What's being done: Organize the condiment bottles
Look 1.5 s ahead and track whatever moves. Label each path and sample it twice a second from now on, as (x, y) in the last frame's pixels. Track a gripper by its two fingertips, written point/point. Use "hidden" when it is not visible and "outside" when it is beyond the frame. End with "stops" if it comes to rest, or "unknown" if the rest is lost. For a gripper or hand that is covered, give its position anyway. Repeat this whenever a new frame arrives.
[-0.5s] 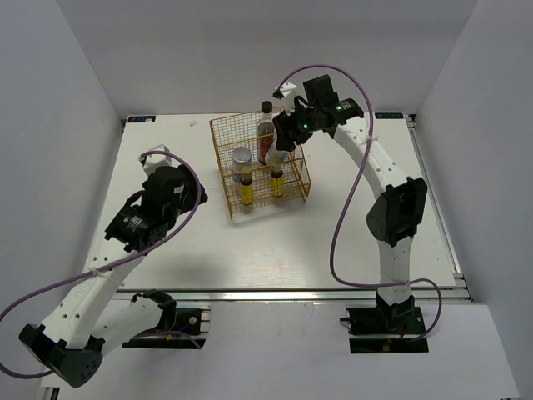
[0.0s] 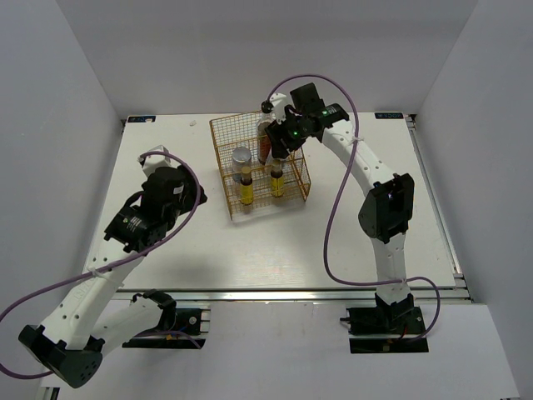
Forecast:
robot's left gripper: (180, 197)/(201, 188) (180, 197)/(201, 188) (178, 196)/(204, 185) (191, 180)/(218, 174)
robot's right gripper: (275, 155)/(286, 144) (272, 151)/(285, 138) (271, 145)/(285, 130) (300, 145)/(323, 131)

